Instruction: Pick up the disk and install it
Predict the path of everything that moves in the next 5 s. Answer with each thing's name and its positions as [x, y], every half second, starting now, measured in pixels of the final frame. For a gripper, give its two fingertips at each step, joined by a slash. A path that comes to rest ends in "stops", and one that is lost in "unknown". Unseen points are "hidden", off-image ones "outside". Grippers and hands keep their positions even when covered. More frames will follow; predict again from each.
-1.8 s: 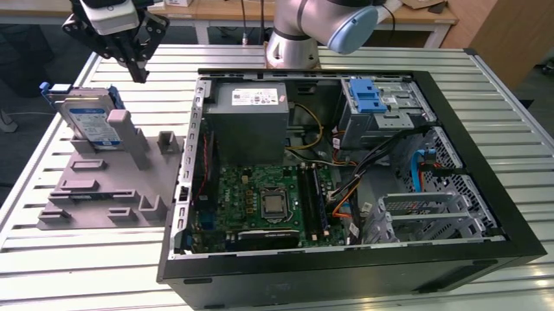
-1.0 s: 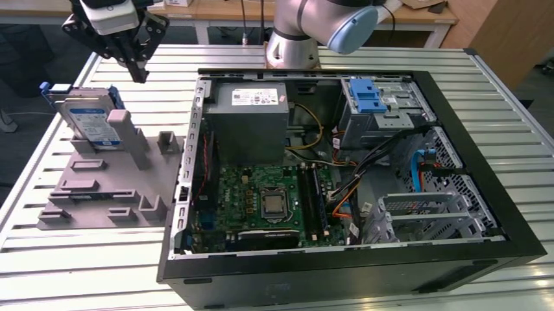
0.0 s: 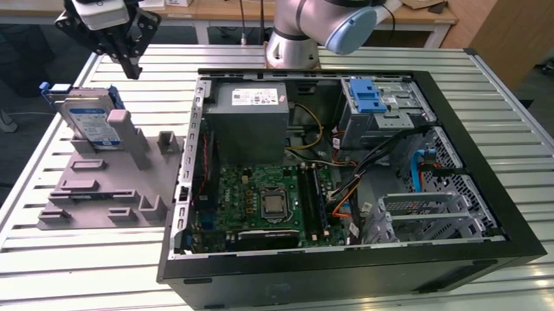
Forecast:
gripper: [137, 76]/[137, 76] [129, 75]/[128, 75] [128, 75]/[128, 75] [128, 75]/[127, 75] [127, 75]/[126, 75] [125, 75]/[125, 75] [123, 75]/[123, 75] [122, 75]/[122, 75] [122, 75]/[122, 75] [118, 75]/[118, 75] [110, 76]/[110, 76]

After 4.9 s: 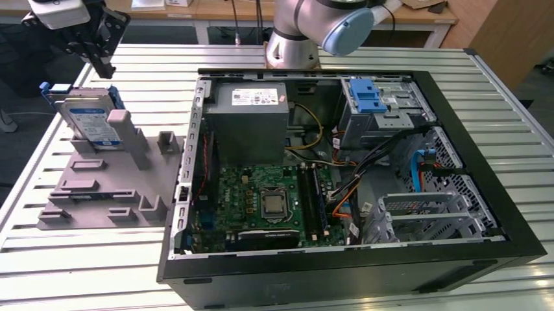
gripper: [112, 76]/[112, 76] [106, 75]/[106, 75] [106, 75]/[105, 75] [105, 75]/[104, 75] [100, 75]/[100, 75] [96, 75]/[96, 75] [96, 75]/[96, 75] [96, 75]/[95, 75] [95, 75]/[95, 75] [91, 75]/[91, 75] [83, 73]/[83, 73]

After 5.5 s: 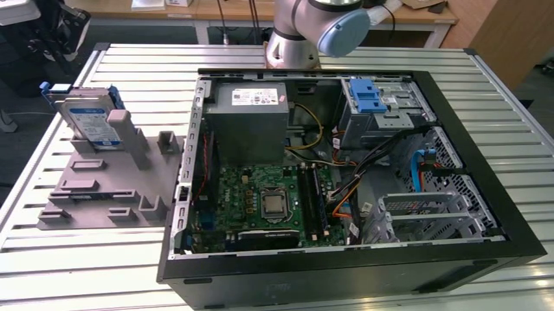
gripper: [77, 73]/[76, 73] [74, 72]/[74, 72] [74, 72]/[73, 72] [71, 72]/[71, 72] [63, 70]/[62, 70] [57, 69]/[56, 69] stops

